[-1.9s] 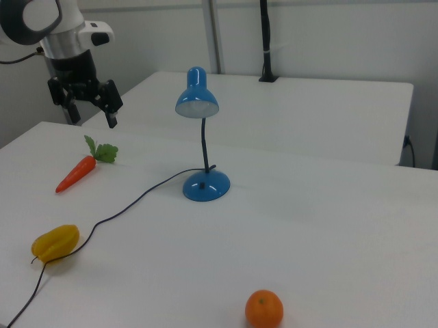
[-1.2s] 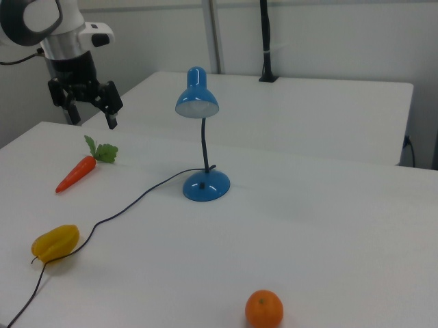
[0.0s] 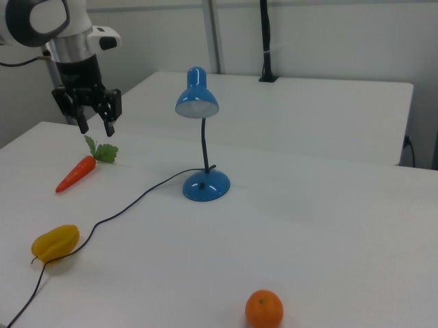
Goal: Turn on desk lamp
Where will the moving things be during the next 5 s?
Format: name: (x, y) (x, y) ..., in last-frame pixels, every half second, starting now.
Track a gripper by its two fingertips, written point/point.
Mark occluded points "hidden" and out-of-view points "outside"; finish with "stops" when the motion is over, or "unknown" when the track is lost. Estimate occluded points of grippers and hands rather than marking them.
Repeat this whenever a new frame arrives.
gripper: (114, 134)/(89, 132) (105, 138)/(105, 138) (129, 159)/(129, 159) (150, 174)/(150, 174) (173, 183)/(172, 182) (189, 184)/(188, 184) (201, 181)/(201, 181) (207, 179)/(207, 179) (209, 182)/(208, 182) stops

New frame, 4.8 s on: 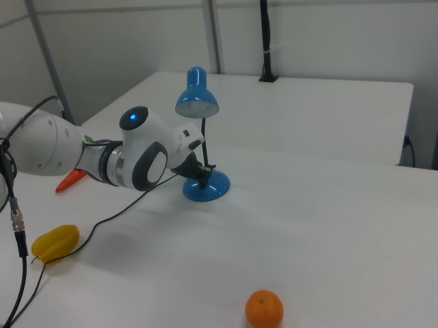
gripper: (208, 183)/(208, 183) (208, 183)/(208, 183) (208, 183)/(208, 183) (208, 183)/(208, 183) (208, 184)/(208, 183) (208, 183)/(208, 183) (208, 183)/(208, 183) (203, 185)/(203, 185) (185, 191)/(183, 190) (170, 179)/(144, 175) (146, 152)/(120, 144)

